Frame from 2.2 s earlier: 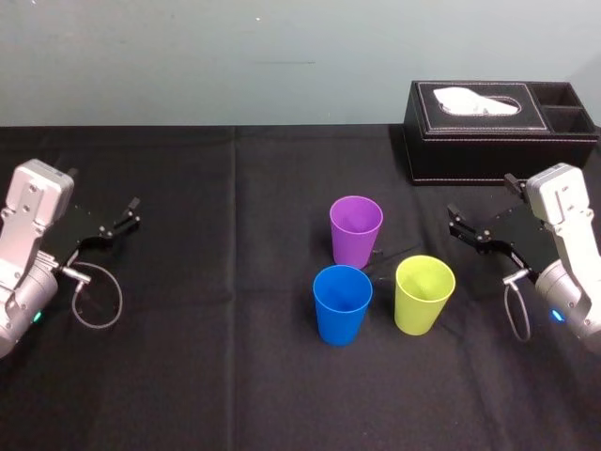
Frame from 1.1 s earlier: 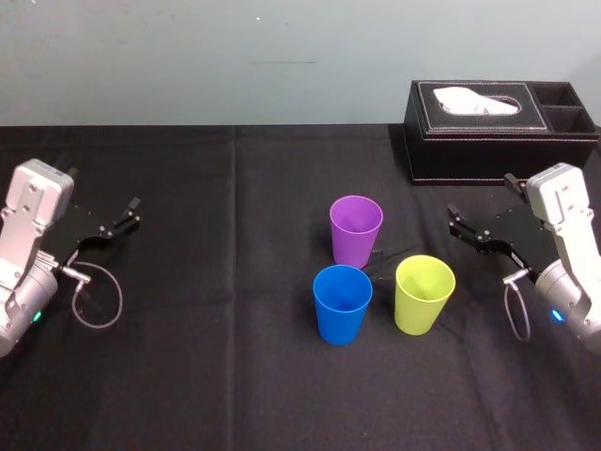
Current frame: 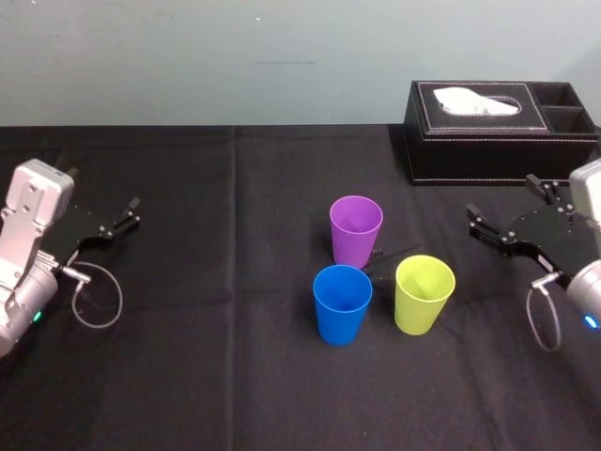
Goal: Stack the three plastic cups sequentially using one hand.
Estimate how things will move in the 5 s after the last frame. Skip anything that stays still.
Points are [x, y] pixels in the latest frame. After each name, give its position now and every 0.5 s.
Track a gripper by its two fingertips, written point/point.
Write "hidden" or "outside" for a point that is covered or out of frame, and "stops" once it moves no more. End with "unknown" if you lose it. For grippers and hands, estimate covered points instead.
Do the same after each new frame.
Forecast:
robot's right gripper: [471, 206]/[525, 181] [482, 220]/[534, 192] [477, 253]/[523, 222] [455, 293]/[498, 257] [437, 318]/[477, 283] [423, 331]/[462, 294] [413, 330]/[452, 292] [404, 325]/[443, 287] [399, 314]/[438, 276] [393, 303]/[433, 267] [396, 300]/[430, 269]

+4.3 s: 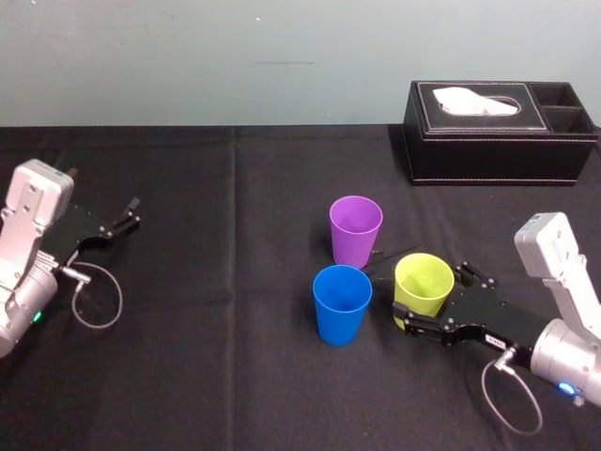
lime green plastic cup: [422, 290] [421, 291] [421, 291] [421, 291] [442, 262] [422, 235] [402, 208] [382, 181] [371, 184] [366, 188] [362, 197]
robot's right gripper: [394, 306]/[434, 269] [394, 303]/[433, 267] [398, 298]/[428, 271] [398, 298]/[428, 271] [419, 266]/[451, 239] [418, 213]/[451, 184] [383, 189]/[415, 158] [359, 190]/[389, 161] [349, 191]/[378, 162] [345, 194]/[374, 165] [341, 206]/[369, 178]

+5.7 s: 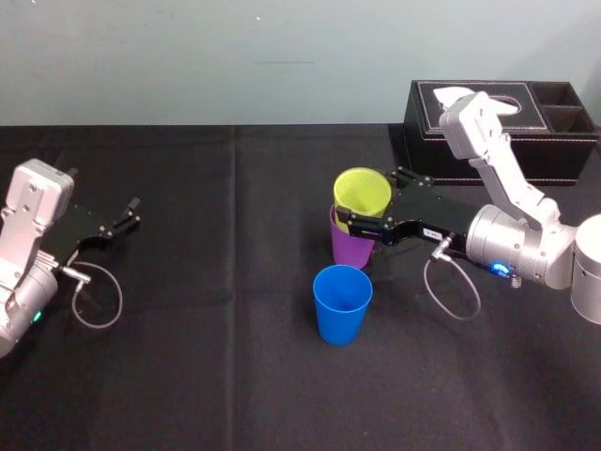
lime green plastic cup: [361, 205] [354, 224] stops
robot's right gripper: [338, 210]/[370, 178] [337, 213]/[374, 175] [352, 215]/[390, 176] [374, 259]/[410, 214] [371, 304]/[405, 257] [362, 330]/[394, 282] [355, 334]/[386, 286] [347, 331]/[378, 286] [338, 327]/[369, 282] [325, 325]/[356, 280] [322, 322]/[352, 277]

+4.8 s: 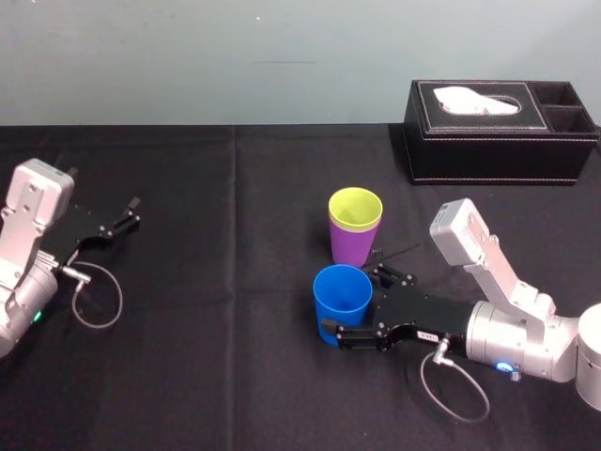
blue plastic cup: [342, 303] [342, 303] [342, 302] [342, 301] [353, 260] [366, 216] [370, 187] [367, 178] [364, 178] [360, 187] [359, 196]
robot's right gripper: [322, 322]/[352, 277] [325, 317]/[349, 282] [326, 316]/[348, 283] [326, 314]/[348, 282] [336, 274]/[360, 240] [348, 225]/[375, 193] [352, 196]/[379, 165] [349, 188]/[376, 160] [347, 187]/[373, 159] [345, 197]/[370, 170] [344, 202]/[369, 175]

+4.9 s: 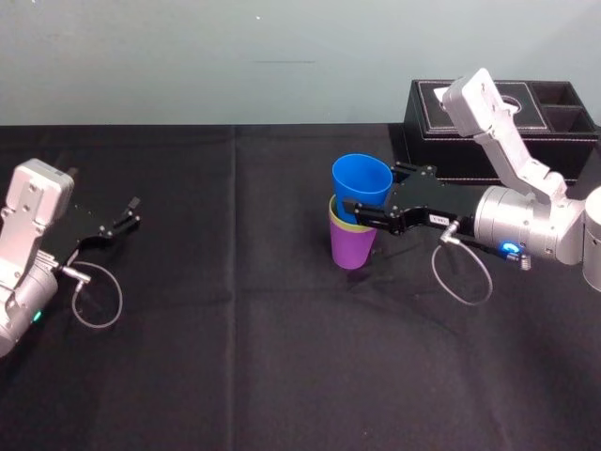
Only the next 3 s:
blue plastic cup: [360, 193] [357, 208] [355, 217] stops
robot's right gripper: [344, 202]/[369, 176] [343, 203]/[371, 173] [340, 207]/[375, 170] [354, 200]/[391, 163] [409, 182]/[450, 151] [442, 192]/[485, 165] [451, 211]/[494, 187]

